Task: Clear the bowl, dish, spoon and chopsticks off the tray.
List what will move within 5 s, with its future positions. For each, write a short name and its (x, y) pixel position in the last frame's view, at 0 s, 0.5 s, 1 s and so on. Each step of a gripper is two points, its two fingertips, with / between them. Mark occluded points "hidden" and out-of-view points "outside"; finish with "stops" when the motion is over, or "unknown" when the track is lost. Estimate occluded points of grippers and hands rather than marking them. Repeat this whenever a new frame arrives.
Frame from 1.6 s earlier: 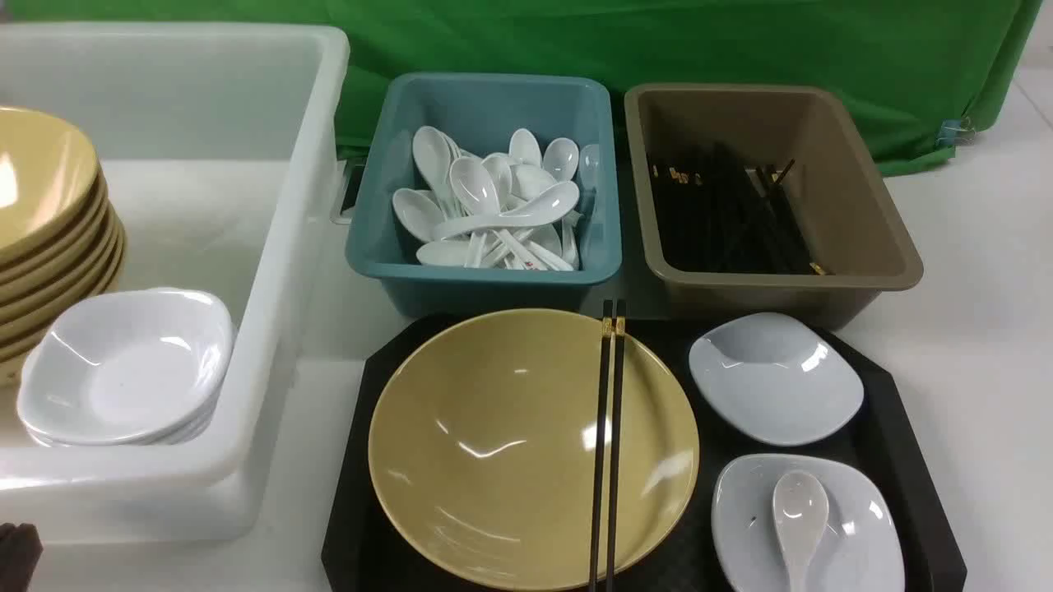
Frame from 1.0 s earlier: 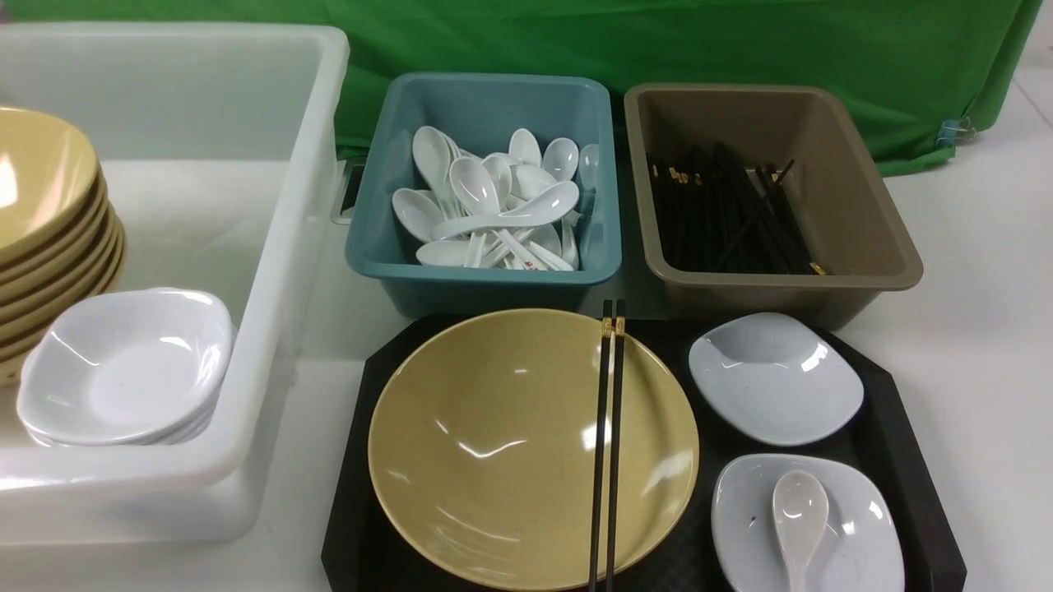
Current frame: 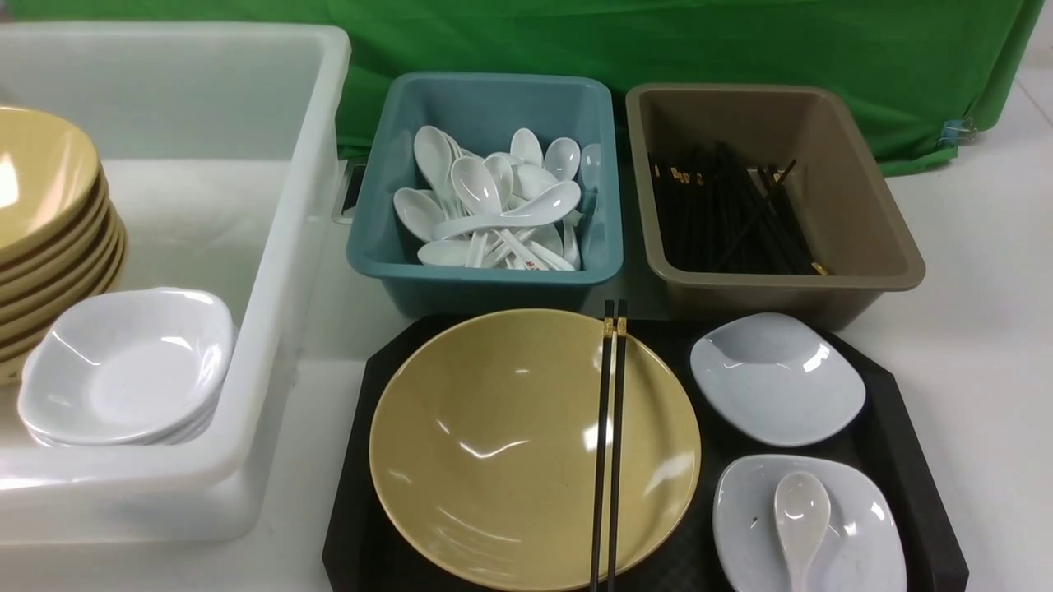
white soup spoon: (800, 523) hidden hidden hidden (786, 520) (678, 373) (570, 226) (527, 166) (528, 164) hidden (528, 164)
pair of black chopsticks: (607, 447) (607, 447) (607, 447) (607, 447) (607, 447) (607, 447) (607, 447) (607, 447) (607, 447) (597, 451) (622, 374)
robot's left gripper: outside (299, 351)/(299, 351) (591, 433)/(591, 433) (613, 449)/(613, 450) (612, 436)/(612, 436) (581, 112)/(582, 112) (441, 97)/(441, 97) (431, 145)/(432, 146) (555, 366)/(566, 371) (561, 419)/(651, 450) (610, 441)/(611, 441)
robot's right gripper: outside (1043, 504)/(1045, 503) (809, 568)/(856, 561) outside (785, 582)/(796, 581) (743, 217)/(754, 217) (561, 112)/(574, 115) (585, 105)/(615, 106) (889, 185)/(899, 182) (975, 259)/(991, 253) (992, 272)/(1012, 263)

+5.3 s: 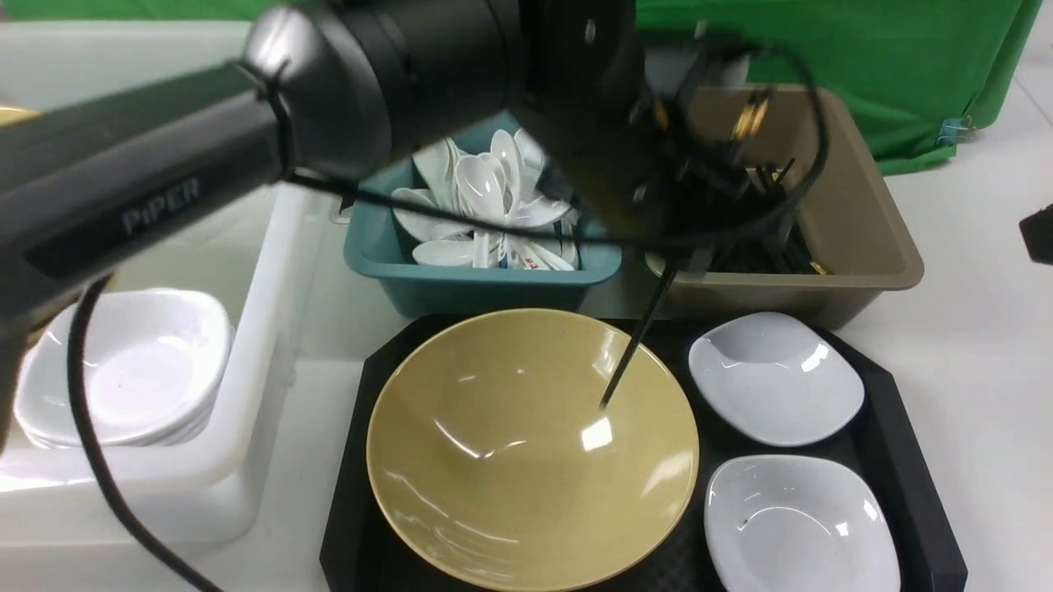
pair of black chopsticks: (681, 250) (738, 140) (712, 145) (735, 194) (759, 220) (768, 224) (768, 224) (768, 224) hidden hidden (768, 224)
large yellow bowl: (533, 447) (533, 447) (533, 447) (533, 447) (533, 447) (533, 447) (533, 447) (552, 448) (441, 278) (233, 155) (23, 140)
robot's left gripper: (693, 261)/(695, 261) (781, 63)/(783, 63) (744, 14)/(746, 14) (739, 42)/(763, 45) (688, 37)/(717, 45) (462, 268)/(462, 269) (389, 333)/(454, 359) (430, 399)/(463, 411) (349, 227)/(355, 227) outside outside
robot's right gripper: (1038, 239)/outside (1021, 210)/(1042, 202) (1021, 213)/(1041, 205) (1020, 211)/(1041, 203) (1021, 216)/(1042, 207) (944, 305)/(953, 295) (896, 301)/(903, 290) (892, 300)/(899, 290) (802, 330)/(802, 329) (375, 103)/(375, 103) (226, 102)/(226, 101)

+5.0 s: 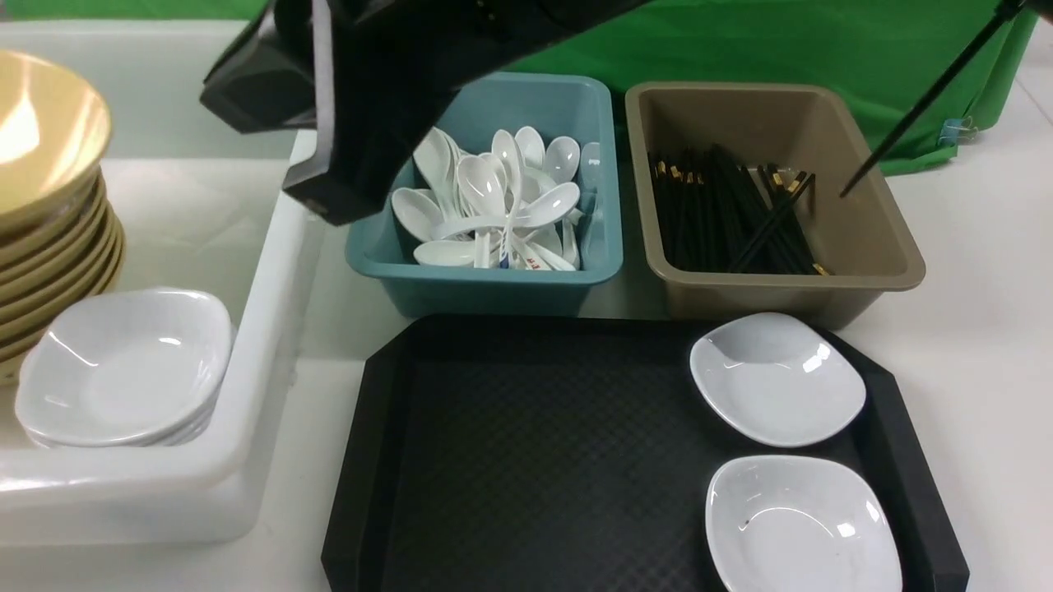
large yellow bowl: (23, 140) (20, 169) stops
small white dish: (777, 380) (777, 380) (777, 380) (777, 380) (744, 392) (479, 200) (102, 252) (95, 283) (102, 381) (112, 368) (122, 355)
robot's left gripper: outside outside (201, 65)/(201, 66) (454, 250)/(454, 250) (450, 248)/(450, 248) (156, 120)/(156, 120) outside outside outside outside (449, 390)/(450, 391)
robot's right gripper: (226, 102)/(226, 101) (489, 45)/(490, 44) (732, 303)/(750, 288) (685, 417)/(732, 384) (707, 419)/(720, 410) (506, 247)/(509, 245) (98, 277)/(101, 273) (81, 314)/(83, 310) (94, 395)/(119, 351) (359, 219)/(386, 189) (814, 474)/(861, 440)

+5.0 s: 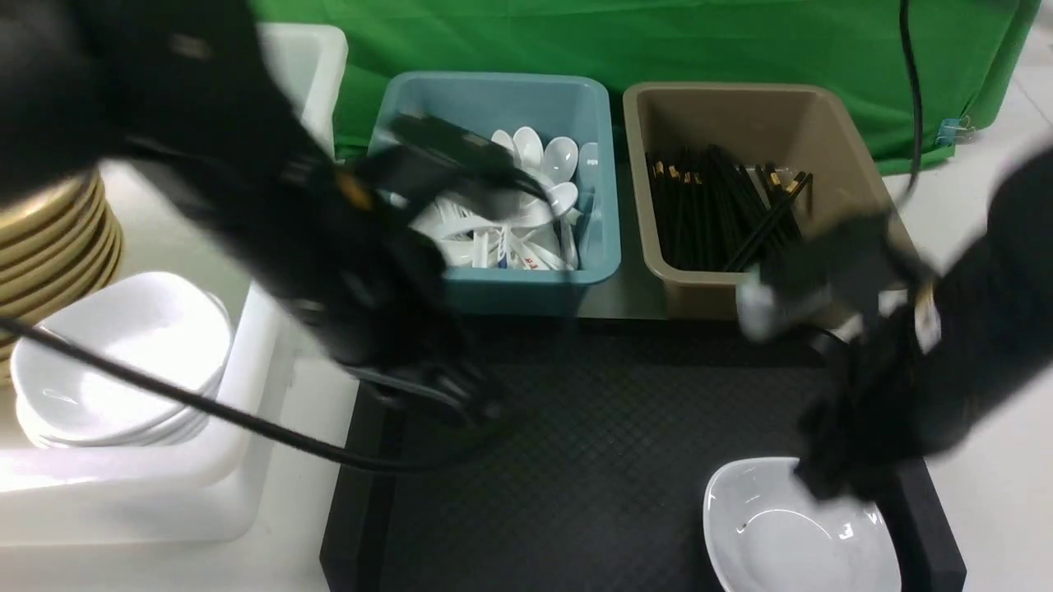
small white dish: (803, 529) (780, 521) (757, 512) (625, 354) (298, 328) (106, 320) (116, 341) (120, 349) stops
robot's left gripper: (449, 390)/(450, 391) (527, 420)/(528, 421) (529, 406)/(530, 407) (313, 202)/(315, 203) outside outside outside (139, 194)/(141, 195) (69, 391)/(71, 392) (97, 407)/(99, 408) (34, 393)/(36, 394)
robot's right gripper: (814, 474)/(861, 440) outside/(750, 573) (721, 575)/(736, 564) (602, 367)/(605, 364) (97, 253)/(102, 249) (69, 367)/(102, 326) (209, 197)/(239, 163) outside outside outside outside

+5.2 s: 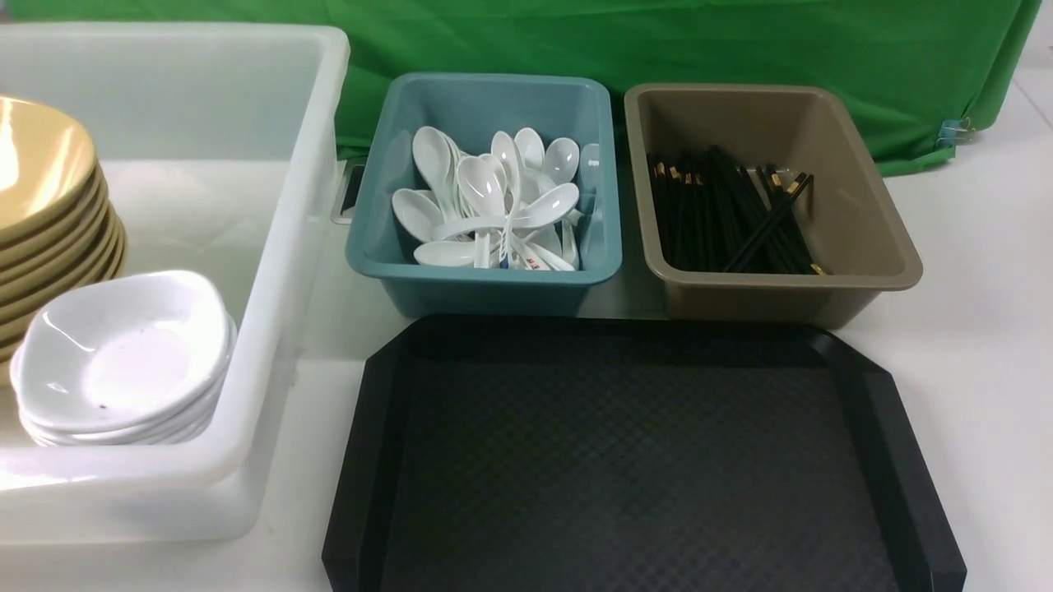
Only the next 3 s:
robot's left gripper: outside (21, 534)/(23, 534) stops

